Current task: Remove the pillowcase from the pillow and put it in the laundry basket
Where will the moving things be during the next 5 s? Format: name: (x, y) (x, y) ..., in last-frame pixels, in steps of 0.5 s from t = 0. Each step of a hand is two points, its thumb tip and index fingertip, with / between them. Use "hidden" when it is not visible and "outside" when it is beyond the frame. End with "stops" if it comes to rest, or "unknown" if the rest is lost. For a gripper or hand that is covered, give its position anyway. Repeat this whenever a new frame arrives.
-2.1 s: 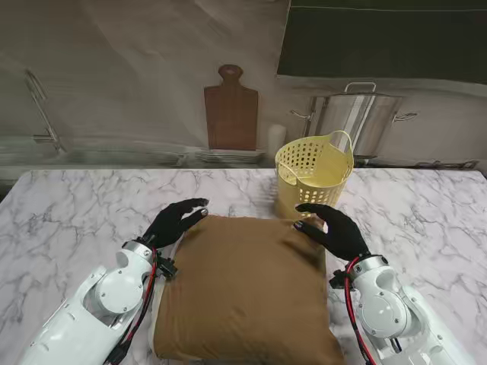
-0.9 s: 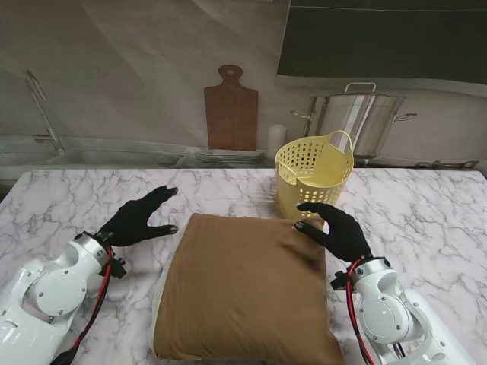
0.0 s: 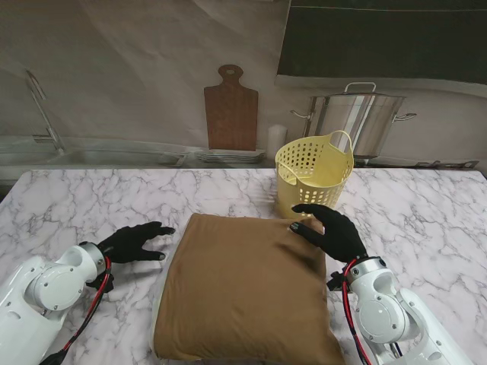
brown pillowcase: (248, 289) (248, 289) (253, 291) (262, 295) (268, 302) (275, 309) (279, 311) (272, 309) stops
white pillow: (245, 289) (245, 289) (249, 291) (255, 295) (261, 301) (268, 308) (274, 310) (266, 307) (261, 306) stops
left robot hand: (164, 257)/(174, 230) (175, 256)/(184, 229) (190, 258)/(199, 230) (208, 264)/(217, 235) (215, 275)/(229, 246) (211, 283)/(234, 254) (214, 285)/(233, 255) (215, 280)/(232, 248) (219, 285)/(242, 255) (219, 289)/(247, 261) (218, 290)/(247, 263)
right robot hand: (291, 226)/(292, 208) (291, 226)/(293, 208) (290, 227)/(292, 207) (284, 235)/(285, 209) (269, 267)/(267, 231) (288, 268)/(289, 254) (301, 275)/(302, 263) (283, 264)/(282, 255) (276, 259)/(275, 251) (292, 262)/(290, 254) (293, 271)/(291, 248)

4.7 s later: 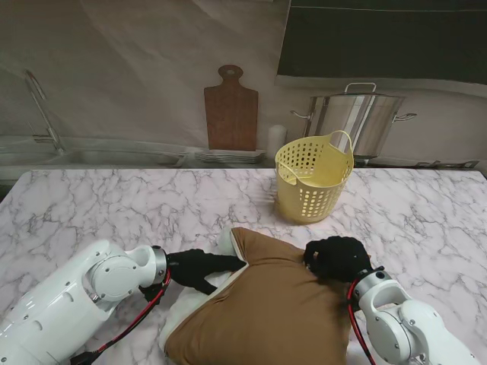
brown pillowcase: (269, 308) (269, 308) (269, 309) (273, 310) (287, 311) (290, 309) (286, 306) (282, 304) (277, 301) (279, 302) (301, 303)
white pillow: (260, 306) (259, 306) (259, 306) (262, 306) (268, 305) (267, 302) (266, 301) (264, 300) (259, 298) (261, 297) (272, 294)
left robot hand: (218, 291)/(247, 264) (218, 289)/(247, 263) (218, 288)/(247, 262) (216, 289)/(247, 265) (221, 292)/(248, 270) (216, 289)/(237, 262) (223, 277)/(240, 248) (221, 287)/(245, 257) (223, 286)/(248, 262) (231, 280)/(255, 259) (236, 286)/(259, 268)
right robot hand: (307, 266)/(305, 258) (280, 274)/(279, 240) (263, 284)/(265, 239) (282, 296)/(287, 274) (308, 303)/(313, 283) (311, 301)/(314, 282) (303, 290)/(303, 273) (299, 283)/(298, 267) (277, 275)/(280, 249) (272, 306)/(273, 287) (310, 310)/(317, 293)

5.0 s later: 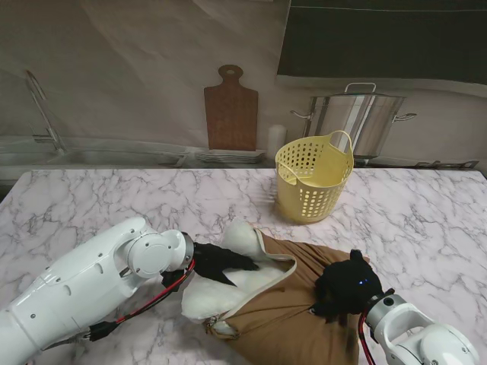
brown pillowcase: (301, 303) (293, 301) (288, 297) (287, 292) (285, 290) (284, 288) (291, 289) (301, 290) (304, 292) (297, 291) (293, 290)
white pillow: (272, 294) (267, 295) (264, 292) (264, 287) (265, 285) (268, 284) (271, 282) (274, 282) (272, 283) (263, 283) (259, 282)
left robot hand: (236, 286)/(259, 268) (230, 284)/(250, 259) (220, 279)/(237, 248) (217, 282)/(232, 253) (224, 288)/(241, 267) (228, 284)/(247, 262) (238, 284)/(252, 262) (242, 284)/(256, 265) (235, 284)/(249, 263) (229, 271)/(241, 245) (231, 274)/(245, 250)
right robot hand: (310, 310)/(317, 293) (296, 302)/(295, 283) (287, 291)/(282, 273) (287, 277)/(282, 262) (284, 274)/(280, 255) (265, 289)/(246, 263) (256, 301)/(247, 271) (275, 308)/(277, 281) (282, 311)/(285, 293) (265, 308)/(258, 298) (258, 305)/(247, 291)

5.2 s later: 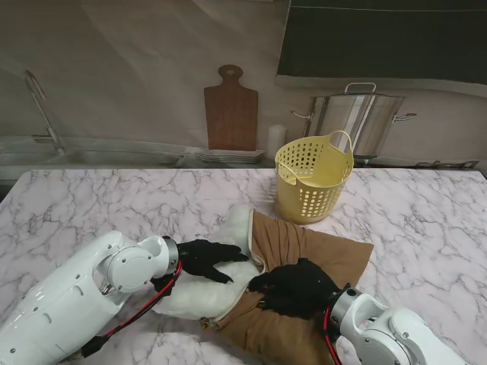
brown pillowcase: (292, 290) (284, 290) (284, 293) (291, 299) (294, 304) (284, 305) (275, 308) (269, 311) (265, 314) stops
white pillow: (258, 282) (254, 284) (254, 285) (259, 286) (261, 287) (252, 291) (241, 297) (234, 303) (228, 307) stops
left robot hand: (232, 281)/(248, 259) (225, 294)/(242, 264) (224, 297)/(243, 266) (227, 296)/(249, 274) (225, 295)/(247, 273) (218, 270)/(234, 246) (221, 245)/(233, 219) (227, 256)/(239, 227) (232, 265)/(243, 233) (233, 264)/(240, 236) (231, 265)/(239, 238)
right robot hand: (258, 304)/(249, 287) (267, 259)/(265, 233) (275, 260)/(273, 238) (308, 264)/(311, 246) (322, 275)/(320, 261) (305, 270)/(301, 258) (290, 268)/(285, 256) (281, 267)/(276, 256) (274, 268)/(271, 255) (271, 273)/(273, 249) (267, 281)/(274, 233)

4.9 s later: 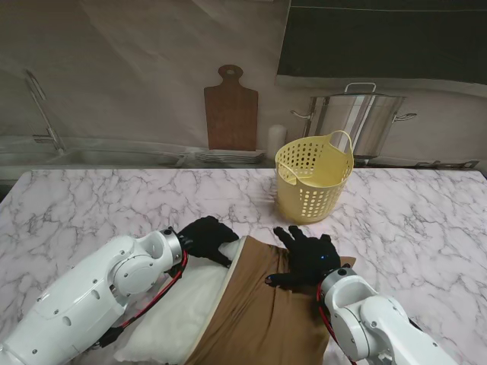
brown pillowcase: (267, 316) (267, 314) (277, 293) (280, 278) (280, 275) (278, 273) (277, 272) (289, 267) (301, 267) (288, 268) (272, 262)
white pillow: (229, 310) (230, 310) (242, 289) (248, 267) (247, 262) (245, 263) (244, 264) (256, 253) (267, 248) (256, 250) (239, 250)
left robot hand: (231, 265)/(239, 238) (232, 264)/(239, 239) (231, 241)/(238, 219) (224, 221)/(233, 199) (206, 216)/(217, 171) (210, 219)/(220, 173) (220, 220)/(227, 182) (222, 202)/(225, 171) (217, 184)/(218, 172) (216, 199)/(225, 154) (215, 203)/(228, 148)
right robot hand: (266, 281)/(275, 230) (268, 285)/(272, 246) (275, 256)/(281, 223) (274, 244)/(279, 213) (273, 243)/(277, 212) (271, 241)/(274, 211) (270, 240)/(272, 210) (287, 234)/(291, 204) (298, 231)/(307, 204) (282, 230)/(290, 205) (260, 226)/(265, 199)

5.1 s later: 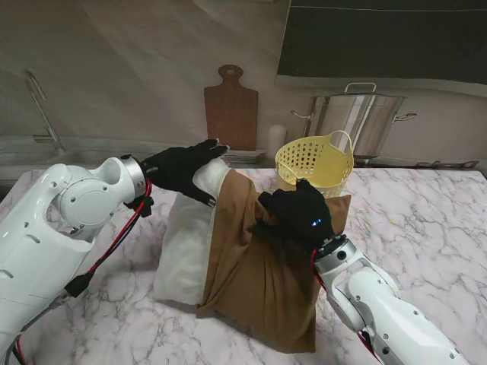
brown pillowcase: (269, 260) (267, 259) (278, 262) (286, 260) (284, 261) (284, 262) (289, 259) (301, 262) (317, 273) (295, 272) (280, 267)
white pillow: (236, 249) (235, 249) (244, 255) (253, 253) (249, 255) (249, 255) (256, 248) (265, 248) (277, 252) (259, 253) (244, 252)
left robot hand: (215, 203)/(228, 148) (220, 211)/(235, 167) (229, 202)/(239, 174) (232, 198)/(237, 168) (229, 198)/(234, 169) (228, 200)/(235, 171) (228, 193)/(232, 167) (220, 187)/(225, 164) (199, 173)/(203, 167) (204, 169)/(213, 146) (217, 189)/(229, 134)
right robot hand: (256, 225)/(260, 198) (255, 221)/(259, 194) (263, 218)/(268, 195) (279, 217)/(285, 193) (273, 236)/(274, 192) (272, 225)/(276, 184) (285, 211)/(292, 191) (307, 214)/(317, 195) (332, 219)/(340, 203) (306, 218)/(313, 202) (282, 215)/(287, 198)

